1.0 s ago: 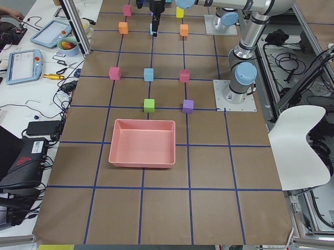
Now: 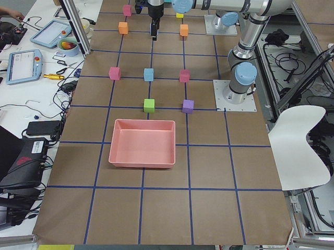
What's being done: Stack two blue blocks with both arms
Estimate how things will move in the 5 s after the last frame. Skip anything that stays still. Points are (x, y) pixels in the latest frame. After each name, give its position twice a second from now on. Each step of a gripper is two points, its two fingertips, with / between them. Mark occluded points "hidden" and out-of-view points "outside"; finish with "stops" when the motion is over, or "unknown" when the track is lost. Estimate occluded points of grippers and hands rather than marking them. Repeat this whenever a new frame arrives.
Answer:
light blue block: (149, 74) (149, 74) (149, 74) (149, 74) (148, 74) (147, 74) (144, 72) (140, 69) (139, 65) (144, 57) (149, 50)
left gripper: (154, 41)/(154, 34) (152, 54)/(152, 47) (150, 67)/(150, 61) (148, 77)/(148, 71) (147, 77)/(147, 71) (146, 76)/(146, 71) (143, 74)/(143, 69) (139, 71)/(139, 66) (138, 68)/(138, 62) (143, 60)/(143, 55) (148, 52)/(148, 47)
right gripper: outside outside outside (149, 12)/(149, 8) (149, 20)/(149, 15) (148, 27)/(148, 23) (147, 32)/(147, 27) (146, 36)/(146, 31) (148, 41)/(148, 36) (149, 37)/(149, 32) (150, 34)/(150, 29)

